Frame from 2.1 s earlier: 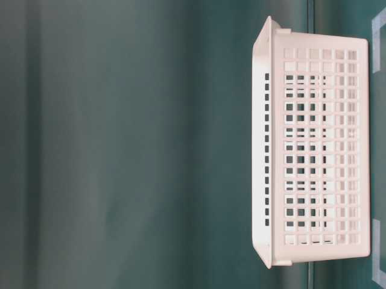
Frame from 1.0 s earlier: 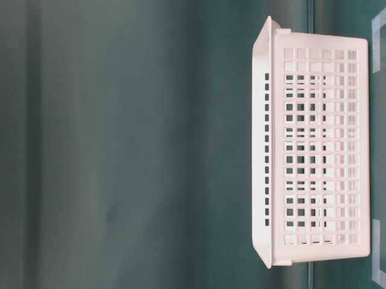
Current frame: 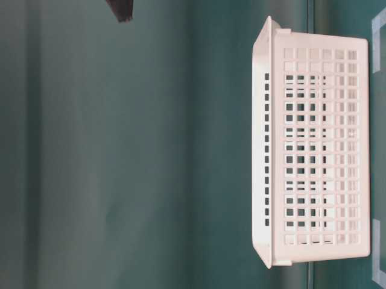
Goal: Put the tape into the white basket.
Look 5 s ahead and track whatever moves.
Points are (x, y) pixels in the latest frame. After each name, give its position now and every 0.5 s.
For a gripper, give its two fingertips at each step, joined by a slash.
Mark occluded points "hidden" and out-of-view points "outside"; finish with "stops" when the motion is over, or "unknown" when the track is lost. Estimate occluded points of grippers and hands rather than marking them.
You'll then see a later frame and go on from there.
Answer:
robot's right gripper: outside/(131, 19) (141, 35)/(161, 60) (197, 82)/(205, 101) (254, 108)/(248, 122) (335, 148)/(309, 152) (383, 169)/(344, 168) outside/(375, 192) outside outside outside outside

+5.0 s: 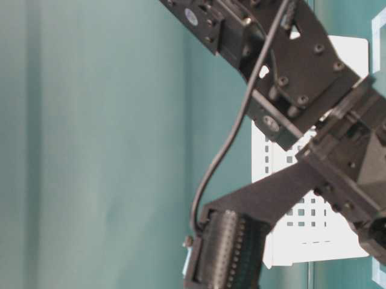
teal tape roll: hidden hidden hidden hidden hidden hidden hidden hidden (329, 282) (298, 263) (277, 216)
robot's right gripper: outside outside outside outside outside outside outside outside outside (255, 286)/(242, 266) (238, 218)/(231, 202)

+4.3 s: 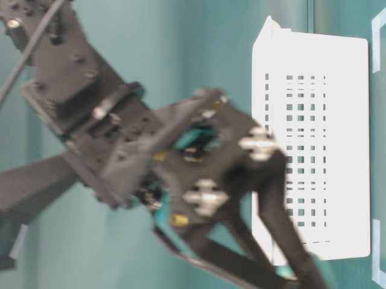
teal tape roll: (306, 282) (285, 235) (264, 189) (244, 143) (308, 137) (347, 133) stops
robot's right gripper: outside (243, 240)/(234, 224) (237, 190)/(232, 174) (242, 153)/(237, 137) (246, 151)/(240, 132) (248, 152)/(241, 130) (218, 155)/(214, 135) (235, 113)/(229, 110) (262, 78)/(254, 89) (187, 16)/(196, 42) outside

